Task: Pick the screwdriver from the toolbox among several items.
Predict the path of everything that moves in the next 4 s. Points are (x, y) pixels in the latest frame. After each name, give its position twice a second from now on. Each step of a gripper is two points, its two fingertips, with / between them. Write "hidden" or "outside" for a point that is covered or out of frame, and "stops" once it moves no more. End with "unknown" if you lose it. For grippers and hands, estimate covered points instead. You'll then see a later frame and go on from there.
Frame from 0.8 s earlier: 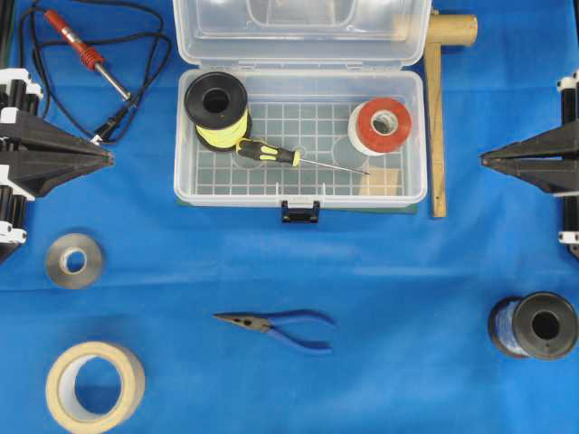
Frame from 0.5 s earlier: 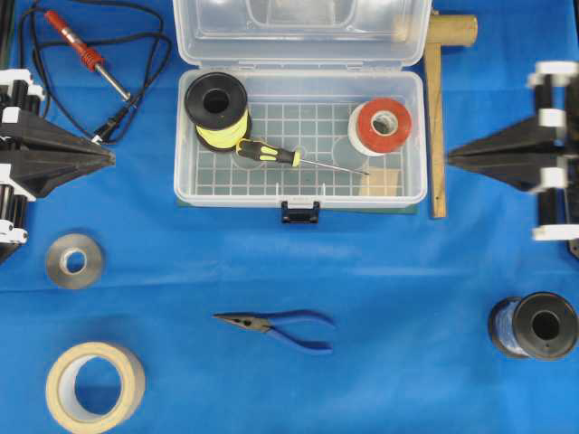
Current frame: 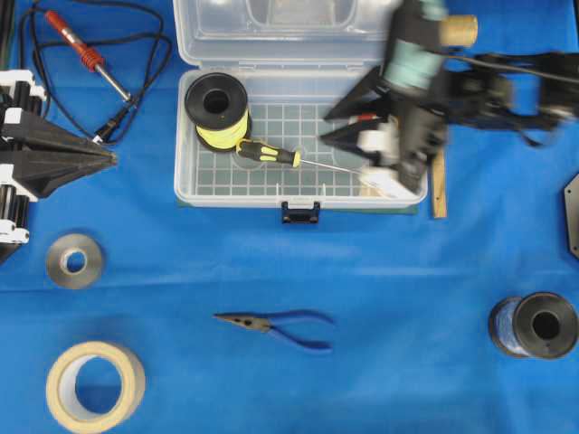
yellow and black screwdriver: (295, 157) (295, 157) (296, 154) (305, 139) (310, 221) (301, 257) (294, 280) stops
robot's left gripper: (108, 157)/(107, 163) (108, 157)/(108, 163) (110, 160)/(109, 166) (106, 159)/(106, 165) (97, 157)/(96, 163) (92, 155)/(91, 161) (92, 147)/(92, 153) stops
robot's right gripper: (321, 145)/(330, 113) (263, 156)/(288, 116) (269, 160)/(283, 140) (277, 132)/(289, 113) (285, 222)/(293, 197) (274, 264)/(280, 242) (267, 289)/(273, 269) (275, 282)/(290, 225) (424, 229)/(430, 159)

